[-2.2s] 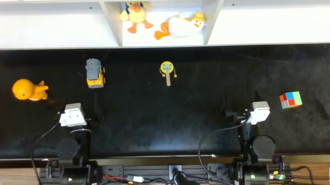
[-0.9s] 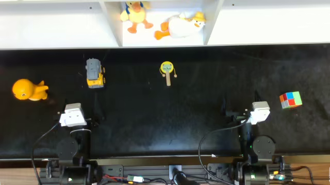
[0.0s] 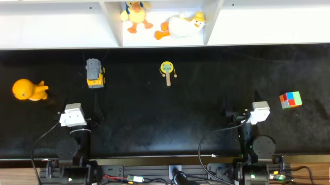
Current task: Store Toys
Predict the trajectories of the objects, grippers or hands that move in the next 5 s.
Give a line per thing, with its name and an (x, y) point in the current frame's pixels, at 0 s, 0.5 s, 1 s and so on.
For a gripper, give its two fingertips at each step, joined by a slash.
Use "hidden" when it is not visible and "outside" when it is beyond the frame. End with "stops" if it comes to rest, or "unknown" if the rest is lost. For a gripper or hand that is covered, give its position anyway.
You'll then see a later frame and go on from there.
robot's left gripper: (68, 97)/(96, 94) (69, 99)/(97, 96) (63, 106)/(93, 103) (43, 113)/(73, 104) (26, 104)/(57, 96) (13, 104)/(43, 95) (15, 105)/(45, 101) (2, 104)/(33, 100) (1, 103)/(32, 99) (1, 105)/(30, 99) (4, 100)/(32, 95)

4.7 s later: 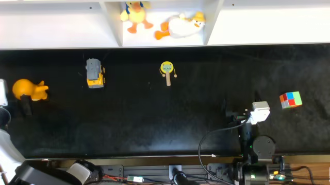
orange toy dinosaur: (29, 90) (29, 90) (29, 90) (30, 90) (31, 90) (28, 76) (18, 48) (15, 37) (22, 35) (25, 36) (27, 32)
robot's left gripper: (0, 102)/(29, 97) (2, 97)/(30, 92) (8, 91)/(35, 89) (15, 93)/(33, 91) (23, 92)/(27, 92) (23, 81)/(26, 80) (12, 50)/(14, 49) (5, 42)/(8, 42) (15, 38)/(17, 38) (17, 39)/(19, 38) (20, 36)/(22, 35)

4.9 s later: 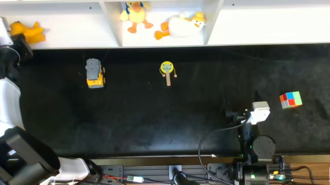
orange toy dinosaur: (27, 32) (27, 32) (28, 29) (29, 27) stops
robot's left gripper: (20, 36)/(22, 35) (20, 36)/(22, 35) (24, 30)/(26, 29) (24, 28)/(26, 27) (25, 26)/(29, 25) (20, 27)/(35, 24) (20, 35)/(45, 28) (23, 49)/(49, 42) (33, 69)/(60, 63) (55, 79)/(82, 76) (74, 89)/(100, 88)

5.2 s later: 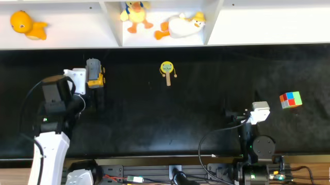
grey and yellow toy truck: (95, 73) (95, 73) (95, 73) (95, 73) (95, 73) (95, 73) (95, 73) (94, 73) (92, 71) (90, 70) (87, 68)
robot's left gripper: (79, 89)/(104, 89) (82, 83)/(106, 82) (84, 80)/(106, 78) (82, 77)/(104, 74) (82, 75)/(103, 73) (83, 76)/(101, 74) (84, 76)/(102, 75) (86, 77)/(101, 76) (91, 76)/(104, 75) (85, 75)/(99, 75) (80, 72)/(95, 72)

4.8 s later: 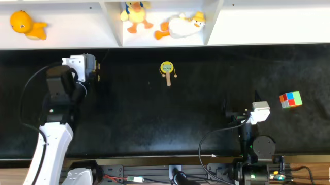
grey and yellow toy truck: (89, 69) (84, 65) (81, 51) (79, 38) (81, 32) (84, 29) stops
robot's left gripper: (81, 74)/(96, 74) (76, 70)/(91, 70) (72, 55)/(87, 55) (72, 42)/(87, 41) (75, 36)/(89, 36) (76, 31)/(90, 30) (77, 31)/(91, 31) (73, 33)/(98, 32) (72, 42)/(97, 40) (68, 64)/(95, 62) (65, 74)/(93, 72)

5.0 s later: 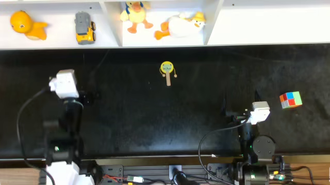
robot's left gripper: (65, 74)/(93, 72) (73, 78)/(101, 78) (72, 84)/(100, 83) (64, 94)/(92, 90) (66, 98)/(94, 93) stops
robot's right gripper: (225, 93)/(253, 91) (225, 93)/(253, 91) (225, 93)/(253, 91) (225, 93)/(253, 91) (225, 93)/(253, 91) (225, 93)/(253, 91) (225, 93)/(253, 91) (226, 94)/(254, 92) (219, 89)/(249, 88) (198, 92)/(227, 93) (187, 92)/(213, 100)

